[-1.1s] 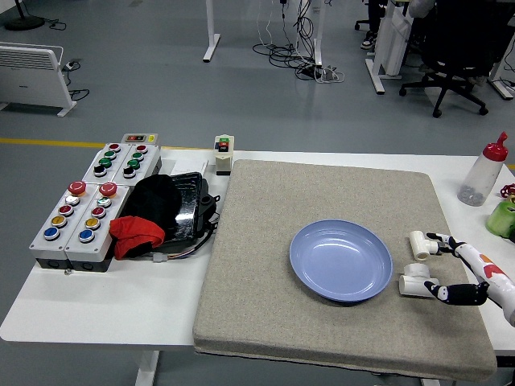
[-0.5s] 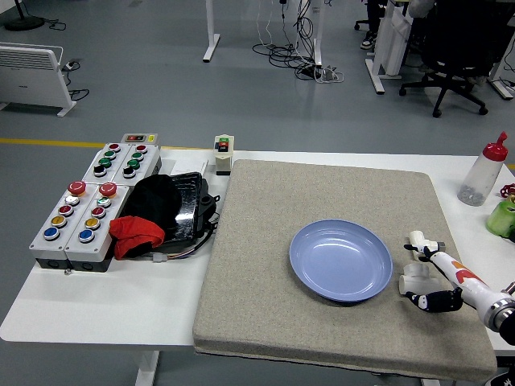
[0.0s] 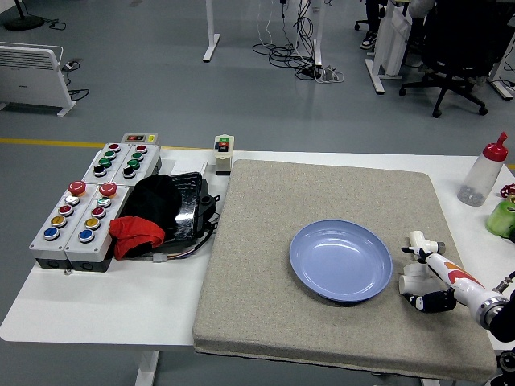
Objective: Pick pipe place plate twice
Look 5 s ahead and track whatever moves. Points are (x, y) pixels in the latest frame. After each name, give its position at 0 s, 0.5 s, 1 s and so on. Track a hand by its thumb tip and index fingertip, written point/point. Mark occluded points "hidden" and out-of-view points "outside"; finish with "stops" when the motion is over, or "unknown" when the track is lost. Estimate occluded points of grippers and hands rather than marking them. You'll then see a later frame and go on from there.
large white tee pipe fitting: (418, 281) (418, 280) (413, 267) (372, 251) (328, 253) (313, 258) stops
white and black robot hand: (405, 295)/(402, 249) (406, 294)/(403, 257) (400, 281)/(397, 249) (362, 267)/(355, 233) (320, 269)/(309, 234) (311, 267)/(302, 227) (346, 239)/(350, 190) (401, 237)/(411, 198) (406, 256)/(412, 221) (412, 260)/(416, 228) (409, 252)/(412, 219)

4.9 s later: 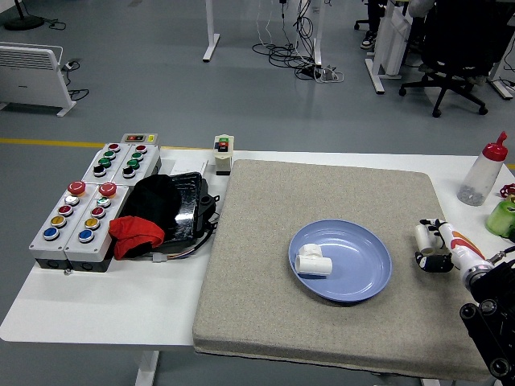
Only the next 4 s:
large white tee pipe fitting: (314, 261) (314, 261) (314, 261) (315, 262) (315, 262) (315, 262) (315, 262) (315, 262) (323, 275)
white tee pipe fitting with metal end: (430, 239) (391, 227) (351, 247) (344, 260) (344, 260) (344, 260) (344, 260) (344, 260) hidden
white and black robot hand: (417, 254)/(420, 221) (380, 244)/(379, 208) (347, 264)/(338, 224) (351, 270)/(344, 217) (419, 196)/(444, 156) (509, 211)/(513, 173) outside outside outside
human hand: outside outside outside outside outside outside (513, 47)/(507, 51) (378, 248)/(344, 232) (331, 289)/(305, 261)

